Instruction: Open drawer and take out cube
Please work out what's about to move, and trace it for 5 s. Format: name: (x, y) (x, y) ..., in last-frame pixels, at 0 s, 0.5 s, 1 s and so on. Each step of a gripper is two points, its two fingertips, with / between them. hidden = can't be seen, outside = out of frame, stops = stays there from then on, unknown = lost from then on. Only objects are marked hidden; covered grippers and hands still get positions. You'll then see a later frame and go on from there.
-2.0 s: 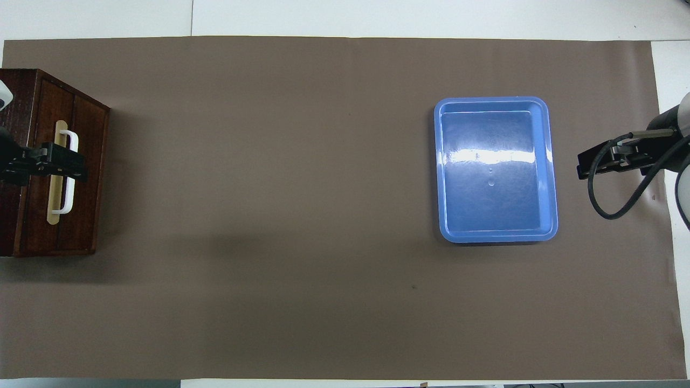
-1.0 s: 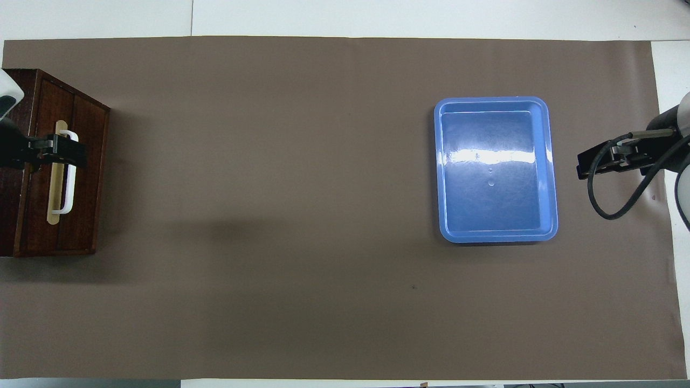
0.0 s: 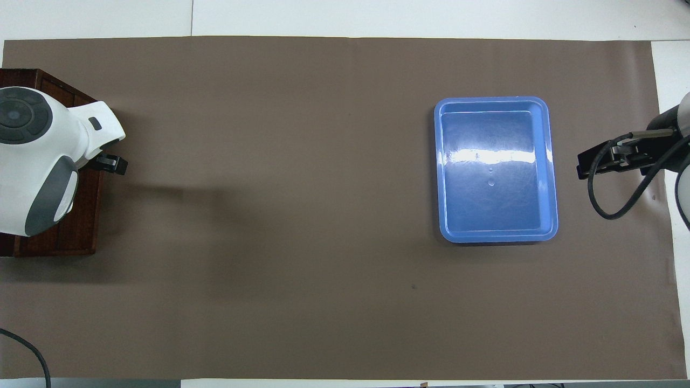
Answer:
wooden drawer with white handle: (17, 166) (18, 166) (41, 166) (75, 168) stops
yellow cube: hidden hidden hidden hidden hidden (82, 167) (82, 167) (82, 166) (83, 162) (92, 154) (119, 140)
robot's left gripper: (109, 166)/(58, 154) (116, 165)/(68, 154) (157, 158)/(110, 149) (180, 157)/(135, 151) (166, 139)/(114, 142) (100, 116)/(56, 149) (57, 115)/(39, 159) (72, 138)/(62, 181) (70, 141)/(69, 180) (62, 137)/(61, 164) (127, 127)/(127, 155)
robot's right gripper: (641, 168)/(583, 172) (641, 168)/(583, 172) (641, 168)/(583, 172) (641, 168)/(583, 172) (642, 168)/(583, 172) (647, 168)/(588, 171) (650, 169)/(591, 164) (568, 165)/(524, 132) (444, 163)/(423, 121) (409, 173)/(395, 130) (380, 151)/(368, 111)

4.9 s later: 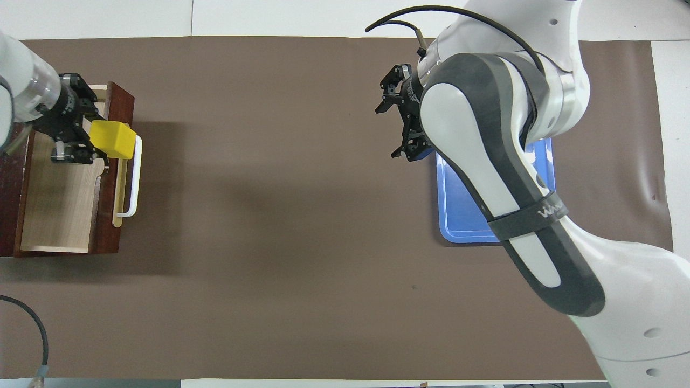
yellow cube: (112, 139) (174, 143) (237, 148) (262, 149) (279, 151) (284, 149) stops
robot's left gripper: (115, 126)/(114, 154) (187, 136)/(192, 164) (220, 136)/(228, 163) (247, 142)/(256, 169) (262, 141)/(272, 168) (263, 138)/(273, 165) (264, 137)/(274, 164) (264, 137)/(275, 164) (266, 141)/(277, 167) (266, 140)/(277, 168) (212, 125)/(223, 169)
robot's right gripper: (389, 152)/(375, 112) (347, 152)/(342, 111) (339, 151)/(336, 110) (333, 151)/(328, 110) (313, 159)/(305, 117) (313, 166)/(301, 125) (311, 166)/(299, 125) (296, 176)/(285, 134) (292, 172)/(284, 136) (291, 166)/(285, 139) (293, 164)/(287, 138)

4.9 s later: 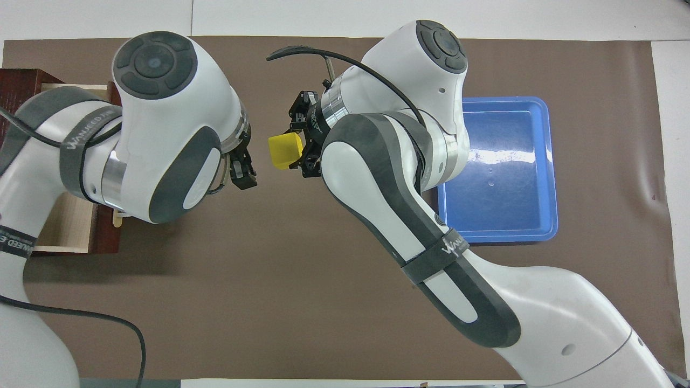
wooden drawer with white handle: (75, 168) (75, 168) (65, 168) (41, 167) (17, 166) stops
yellow cube: (286, 150) (290, 148) (359, 119) (429, 128) (482, 152) (493, 166) (496, 173) stops
robot's left gripper: (231, 127)/(244, 171) (170, 132)/(172, 175) (111, 133)/(105, 176) (56, 131)/(46, 175) (58, 135)/(42, 178) (55, 157)/(9, 193) (65, 185)/(7, 200) (89, 187)/(31, 194) (86, 180)/(29, 183) (91, 175)/(34, 176) (93, 176)/(36, 177)
robot's right gripper: (293, 164)/(287, 138) (297, 161)/(291, 134) (364, 129)/(358, 102) (468, 134)/(464, 110) (483, 169)/(480, 147) (494, 179)/(492, 158) (495, 184)/(493, 163) (500, 191)/(495, 158) (525, 184)/(512, 142) (565, 199)/(534, 161) (606, 206)/(559, 187)

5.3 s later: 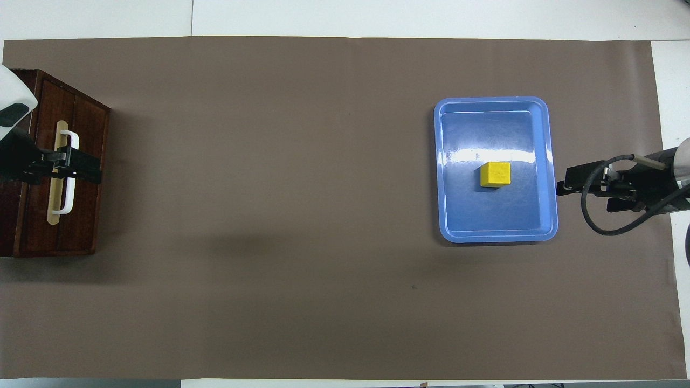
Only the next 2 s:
robot's right gripper: (615, 202)/(565, 189) (608, 175)/(552, 169) (612, 176)/(556, 172) (625, 175)/(567, 173) (634, 180)/(576, 176)

